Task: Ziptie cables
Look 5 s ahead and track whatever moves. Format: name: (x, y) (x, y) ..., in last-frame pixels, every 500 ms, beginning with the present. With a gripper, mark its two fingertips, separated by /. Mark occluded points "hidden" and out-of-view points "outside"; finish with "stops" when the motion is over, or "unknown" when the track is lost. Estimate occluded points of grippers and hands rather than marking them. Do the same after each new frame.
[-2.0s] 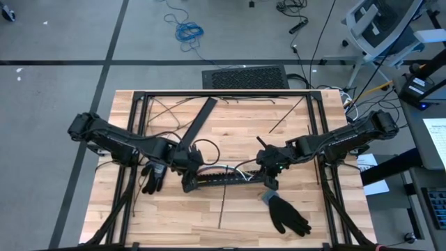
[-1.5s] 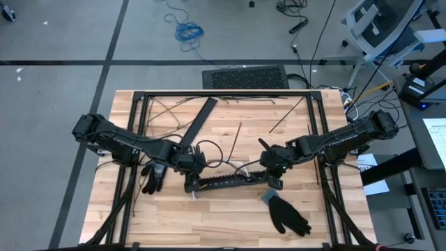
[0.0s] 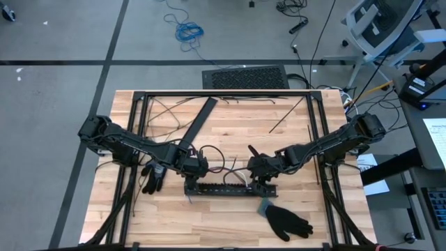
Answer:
black slotted cable duct: (232, 190) (232, 190) (232, 190) (233, 190) (233, 188) (233, 185) (233, 183) (233, 183) (233, 184) stops
robot's left gripper: (198, 176)/(198, 176) (198, 176)/(198, 176) (198, 175)/(198, 176) (198, 175)/(198, 175) (198, 174)/(198, 175) (201, 166)/(201, 166) (204, 165)/(204, 166) (205, 168)/(205, 168) (205, 170)/(204, 170) (201, 168)/(201, 169) (200, 166)/(200, 167)
robot's right gripper: (248, 185)/(251, 178) (247, 181)/(249, 173) (241, 183)/(243, 176) (238, 184)/(240, 179) (242, 180)/(242, 179) (251, 181)/(251, 181) (256, 184)/(256, 184) (256, 186)/(256, 186) (254, 189)/(254, 189) (255, 190)/(255, 187) (256, 191)/(256, 185)

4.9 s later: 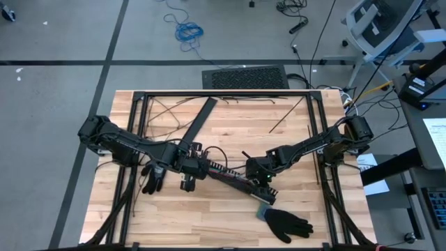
black zip tie: (227, 171) (229, 171) (230, 172) (233, 184) (234, 193) (233, 194) (234, 190) (234, 185) stops
robot's left gripper: (200, 166)/(200, 167) (203, 167)/(203, 168) (205, 166)/(205, 168) (205, 160)/(203, 168) (200, 165)/(198, 173) (200, 170)/(197, 178) (187, 148)/(184, 156) (215, 151)/(214, 160) (228, 166)/(228, 175) (228, 172)/(228, 179) (227, 175)/(227, 183)
robot's right gripper: (256, 192)/(256, 185) (256, 193)/(256, 186) (257, 197)/(256, 189) (258, 199)/(257, 192) (259, 201)/(257, 193) (259, 198)/(256, 190) (261, 176)/(260, 168) (279, 169)/(280, 162) (276, 172)/(277, 165) stops

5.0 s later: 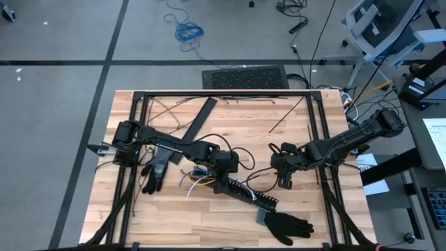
black slotted cable duct: (235, 189) (234, 187) (234, 186) (234, 185) (234, 181) (234, 180) (235, 180) (237, 179) (240, 178) (240, 174) (240, 171)
bundle of colored wires: (217, 181) (217, 179) (217, 178) (217, 177) (217, 176) (217, 175) (218, 175) (220, 173) (222, 172) (222, 169) (223, 166)
black zip tie: (233, 185) (232, 185) (229, 191) (232, 189) (230, 187) (231, 186) (232, 187) (234, 187) (237, 188) (238, 182) (239, 177)
robot's left gripper: (227, 175)/(227, 183) (223, 171)/(223, 179) (222, 170)/(222, 178) (226, 172)/(226, 175) (225, 169)/(225, 171) (225, 166)/(225, 173) (224, 168)/(224, 174) (224, 169)/(224, 170) (229, 167)/(229, 168) (227, 160)/(227, 161) (227, 159)/(227, 160)
robot's right gripper: (275, 173)/(276, 166) (271, 177)/(272, 169) (264, 177)/(265, 170) (264, 177)/(265, 170) (264, 177)/(265, 170) (264, 177)/(265, 170) (264, 177)/(265, 170) (264, 177)/(265, 170) (264, 177)/(265, 170) (258, 179)/(259, 173) (252, 166)/(257, 157)

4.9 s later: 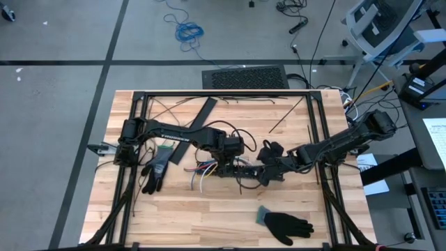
black slotted cable duct: (240, 172) (240, 171) (247, 168) (249, 167) (252, 167) (253, 166) stops
bundle of colored wires: (222, 167) (224, 164) (231, 158) (231, 156) (231, 153) (232, 150) (234, 146) (236, 143) stops
black zip tie: (239, 177) (239, 176) (242, 176) (238, 171) (234, 166) (230, 164) (228, 165) (222, 162) (215, 157) (211, 153) (210, 152)
robot's left gripper: (227, 159)/(227, 160) (227, 157)/(227, 158) (232, 153)/(232, 153) (232, 151)/(232, 152) (226, 149)/(226, 150) (222, 142)/(222, 143) (219, 137)/(220, 142) (222, 131)/(225, 138) (216, 130)/(219, 137) (215, 127)/(218, 134) (211, 129)/(215, 135)
robot's right gripper: (253, 168)/(257, 160) (247, 167)/(252, 156) (247, 158)/(253, 147) (252, 153)/(253, 151) (252, 152)/(252, 152) (253, 151)/(254, 151) (256, 148)/(256, 148) (255, 150)/(255, 150) stops

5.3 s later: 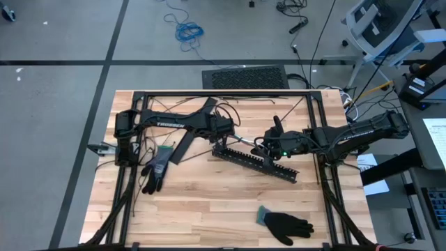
bundle of colored wires: (238, 141) (239, 143) (240, 146) (241, 150) (242, 154) (242, 157) (239, 159) (237, 160) (236, 161) stops
black zip tie: (209, 152) (220, 161) (231, 170) (239, 180) (245, 185) (252, 184) (253, 183) (252, 181) (252, 181) (252, 181) (256, 179)
robot's left gripper: (213, 129)/(215, 133) (208, 132)/(208, 132) (215, 136)/(215, 137) (218, 142)/(218, 143) (219, 147)/(219, 148) (219, 153)/(219, 153) (212, 150)/(212, 151) (206, 151)/(206, 151) (202, 151)/(202, 152) (200, 146)/(200, 147) (201, 152)/(201, 152)
robot's right gripper: (251, 152)/(251, 152) (258, 158)/(258, 158) (265, 165)/(265, 165) (271, 168)/(271, 168) (274, 170)/(274, 170) (272, 172)/(272, 172) stops

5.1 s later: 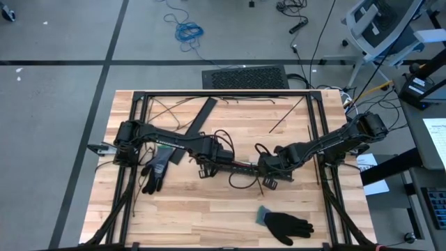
black zip tie: (257, 179) (260, 181) (260, 181) (261, 178) (262, 177) (262, 178) (262, 181) (261, 177) (258, 173) (256, 169) (255, 168)
robot's left gripper: (200, 154)/(200, 154) (206, 159)/(206, 159) (207, 162)/(207, 163) (208, 162)/(208, 163) (208, 163)/(208, 164) (207, 166)/(207, 168) (201, 165)/(203, 174) (197, 164)/(199, 174) (193, 165)/(194, 175) (192, 160)/(193, 171) (199, 144)/(204, 154)
robot's right gripper: (269, 172)/(269, 172) (275, 173)/(275, 173) (276, 173)/(276, 173) (276, 174)/(276, 172) (273, 177)/(275, 170) (271, 173)/(273, 165) (270, 170)/(271, 162) (269, 164)/(270, 156) (267, 159)/(268, 151) (267, 155)/(268, 148) (266, 153)/(268, 146)

